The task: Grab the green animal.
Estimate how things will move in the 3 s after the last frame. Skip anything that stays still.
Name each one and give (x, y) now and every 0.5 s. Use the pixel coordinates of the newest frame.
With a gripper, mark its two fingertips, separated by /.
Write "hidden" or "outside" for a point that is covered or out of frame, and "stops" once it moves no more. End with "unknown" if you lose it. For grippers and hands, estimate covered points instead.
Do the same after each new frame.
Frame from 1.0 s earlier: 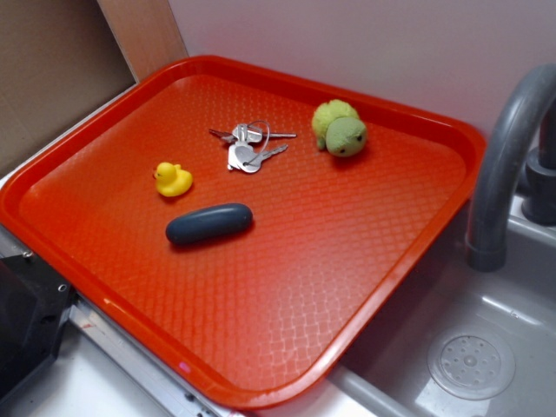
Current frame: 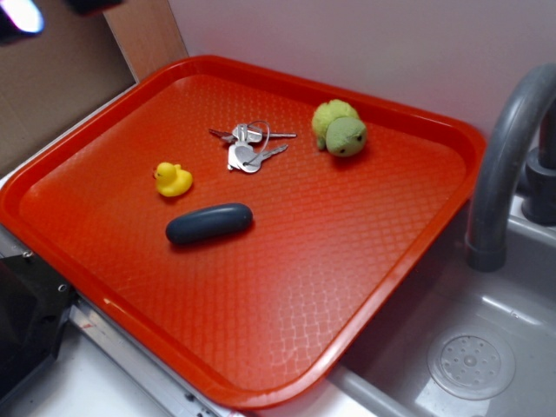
green plush turtle: (340, 129) (340, 129) (340, 129) (341, 131) (335, 129) (288, 104) (204, 45)
black robot gripper: (28, 31)/(80, 9) (159, 61)/(213, 36) (255, 94)/(310, 71) (298, 133)/(351, 118) (310, 143)/(359, 136) (269, 109)/(310, 106) (184, 36)/(224, 36)

